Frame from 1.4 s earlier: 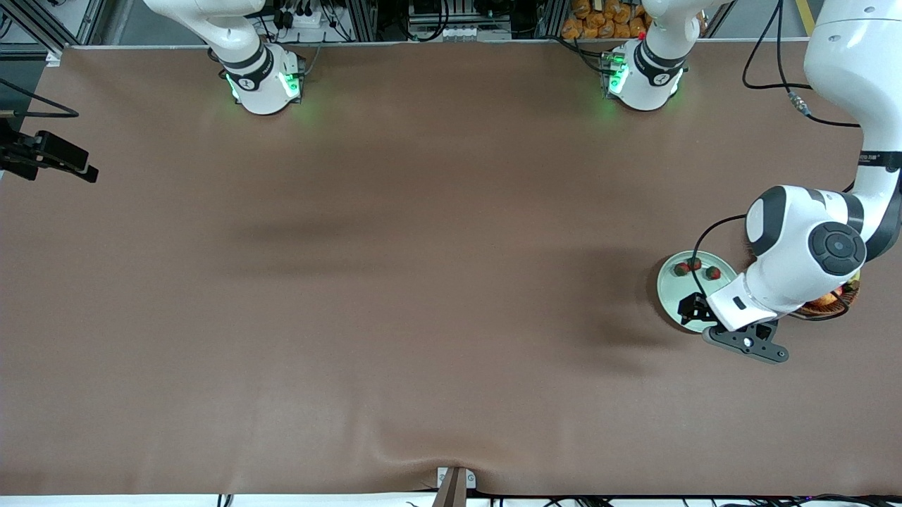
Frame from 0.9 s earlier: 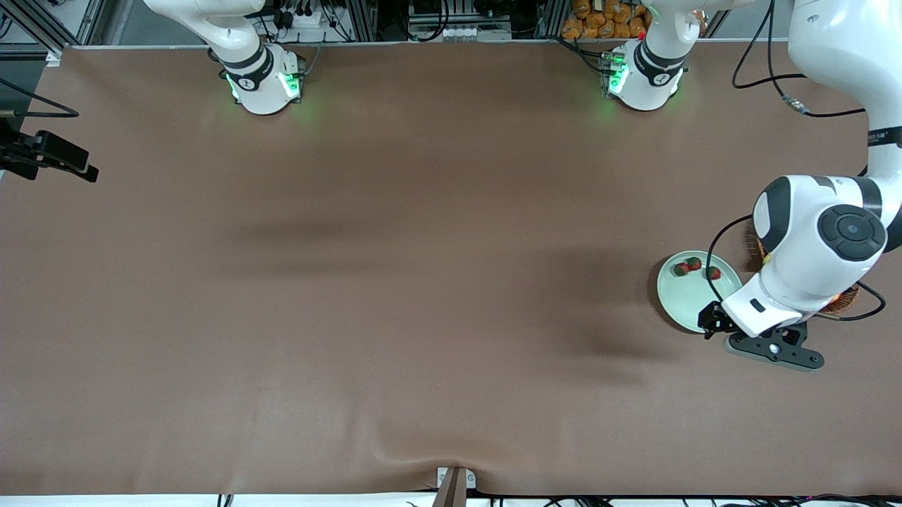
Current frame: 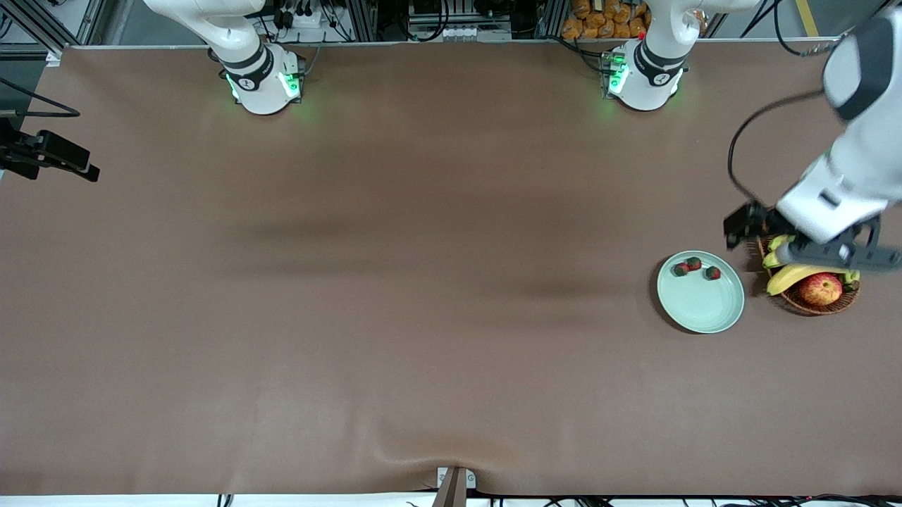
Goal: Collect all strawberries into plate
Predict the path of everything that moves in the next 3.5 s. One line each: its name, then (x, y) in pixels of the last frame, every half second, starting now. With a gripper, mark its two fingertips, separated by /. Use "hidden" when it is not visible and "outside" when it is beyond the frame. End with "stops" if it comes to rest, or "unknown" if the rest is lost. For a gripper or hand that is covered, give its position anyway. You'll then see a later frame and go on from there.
robot's left gripper: (732, 242)/(791, 248) (744, 200)/(802, 205) (759, 217)/(818, 220) (766, 221)/(826, 222) (760, 221)/(819, 223) (782, 220)/(846, 222) (780, 219)/(843, 220) (776, 217)/(838, 218)

